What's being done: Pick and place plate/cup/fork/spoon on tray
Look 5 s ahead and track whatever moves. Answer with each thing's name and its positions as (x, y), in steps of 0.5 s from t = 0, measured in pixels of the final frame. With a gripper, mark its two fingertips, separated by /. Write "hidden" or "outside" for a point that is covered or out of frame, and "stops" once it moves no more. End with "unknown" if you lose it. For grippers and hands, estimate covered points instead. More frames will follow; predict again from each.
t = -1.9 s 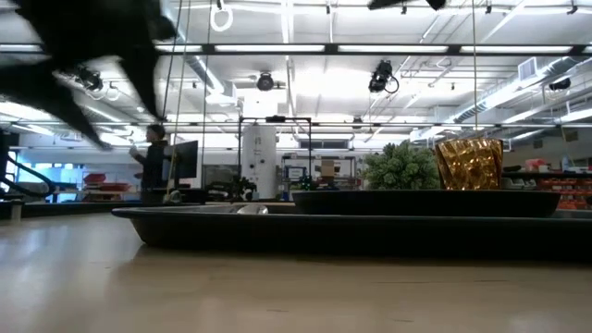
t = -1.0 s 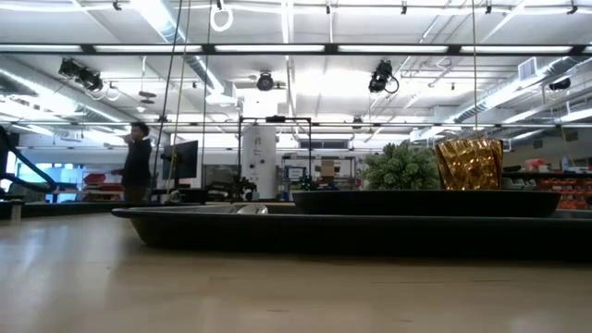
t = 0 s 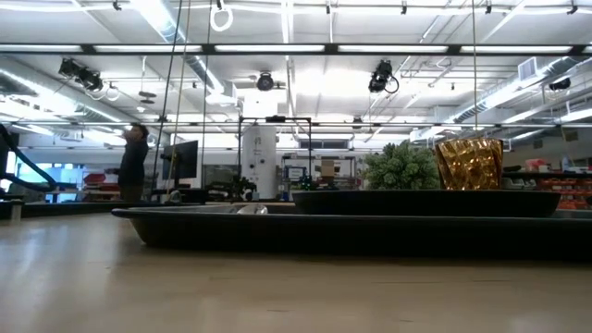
robot's left gripper: outside outside outside outside outside outside outside outside (55, 102)/(54, 102) (66, 166)/(58, 166) (90, 163)/(16, 162)
robot's right gripper: outside outside outside outside outside outside outside outside outside outside outside/(327, 9)

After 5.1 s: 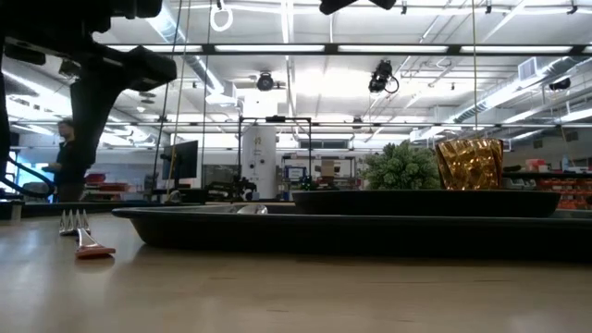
fork with orange handle: (85, 238) (85, 238) (110, 237) (110, 237) (94, 236) (84, 237) (75, 238) (67, 239) (139, 192) (176, 205) (178, 204)
robot's left gripper: (86, 163)/(3, 161) (68, 245)/(16, 254) (38, 199)/outside (153, 204)/(99, 214) (117, 219)/(67, 227) (130, 214)/(82, 219) (92, 243)/(44, 251) (54, 252)/(51, 252) (160, 156)/(160, 156) (204, 145)/(204, 145) (191, 149)/(184, 148)
robot's right gripper: outside/(327, 10) outside (322, 1)/(324, 12) outside/(330, 10) outside/(341, 9) (342, 2)/(342, 13) (351, 6)/(352, 17) outside outside/(410, 7) (478, 55)/(469, 63) (486, 55)/(478, 64)

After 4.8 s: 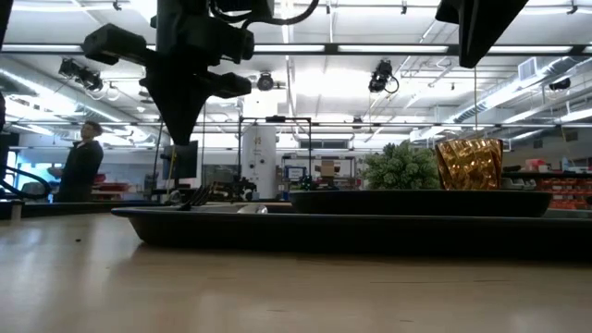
fork with orange handle: (178, 204) (178, 204) (178, 204) (207, 200) (226, 180) (248, 125) (278, 90) (285, 89) (252, 85) (210, 17) (217, 28)
black tray: (358, 231) (358, 231) (358, 231) (378, 232) stops
black plate: (421, 203) (421, 203) (421, 203) (449, 203) stops
shiny gold cup: (470, 176) (470, 176) (470, 176) (488, 176) stops
silver spoon: (252, 210) (252, 210) (252, 210) (269, 210) stops
robot's left gripper: (184, 145)/(180, 145) (164, 204)/(138, 205) (181, 207)/(151, 213) (207, 228)/(188, 232) (197, 228)/(196, 228) (245, 135)/(246, 134) (308, 83)/(310, 80) (307, 96)/(309, 94) (273, 87)/(275, 85) (224, 9)/(225, 7) (235, 19)/(236, 17)
robot's right gripper: (479, 58)/(471, 67) (500, 46)/(490, 56) (468, 60)/(462, 68) (464, 61)/(459, 68) (440, 67)/(437, 74) (403, 50)/(398, 57) outside (486, 23)/(476, 34) (477, 46)/(467, 53) (487, 39)/(476, 48) outside/(570, 18)

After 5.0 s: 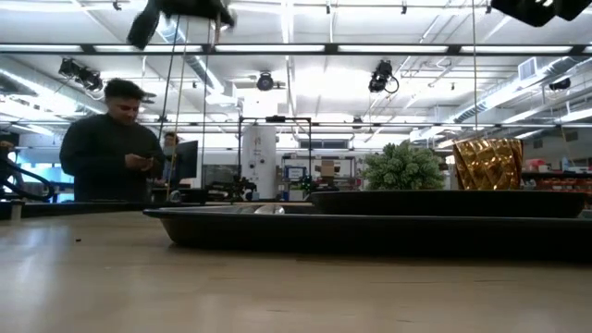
fork with orange handle: (217, 28) (243, 126) (270, 178) (286, 193) (292, 189) (291, 188) (287, 194) (284, 200) stops
black plate: (449, 203) (449, 203) (449, 203) (435, 191) (437, 196) (443, 203) stops
robot's left gripper: (235, 19)/(236, 17) (264, 141)/(266, 139) (293, 162)/(296, 160) (314, 201)/(317, 199) (310, 193)/(313, 191) (289, 198)/(292, 196) (293, 194)/(296, 192) (294, 215)/(296, 213) (301, 212)/(305, 209) (299, 211)/(303, 210) (294, 211)/(298, 209)
robot's right gripper: outside/(570, 18) (586, 20)/(559, 36) outside/(573, 36) outside outside outside outside outside outside outside outside

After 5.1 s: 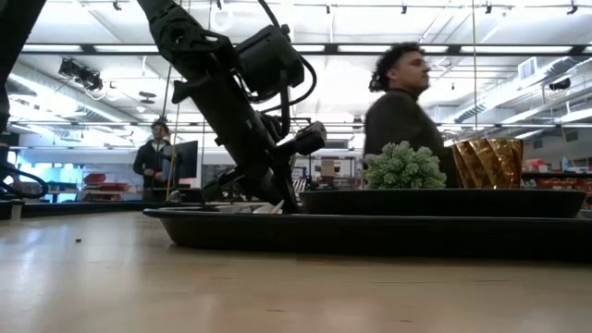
fork with orange handle: (285, 201) (293, 200) (291, 200) (290, 212) (292, 213) (290, 213) stops
robot's left gripper: (295, 211)/(298, 210) (305, 214)/(308, 212) (302, 213)/(306, 211) (295, 221)/(307, 215) (292, 220)/(311, 212) (285, 225)/(303, 219) (275, 227)/(292, 223) (282, 214)/(299, 210) (304, 148)/(316, 141) (286, 116)/(296, 116) (203, 124)/(208, 126)
robot's right gripper: outside outside outside outside outside outside outside outside outside/(558, 8) (415, 49)/(407, 53) (365, 81)/(362, 82)

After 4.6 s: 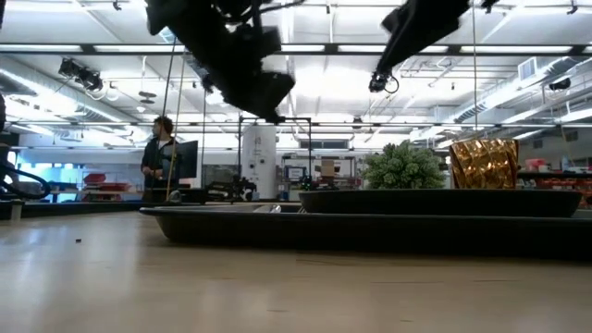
robot's left gripper: (272, 118)/(281, 121) (189, 125)/(191, 126) (210, 54)/(210, 53) (210, 60)/(210, 60) (201, 65)/(201, 64) (200, 61)/(201, 61) (198, 53)/(199, 53) (198, 53)/(199, 53) (202, 50)/(202, 50) (203, 46)/(203, 46) (203, 46)/(203, 46)
robot's right gripper: (392, 62)/(386, 65) (363, 72)/(360, 73) (384, 67)/(383, 70) (391, 71)/(391, 74) (387, 73)/(387, 76) (387, 75)/(388, 77) (388, 75)/(388, 76) (388, 75)/(388, 76) (389, 80)/(389, 81) (386, 68)/(386, 68) (387, 66)/(387, 66)

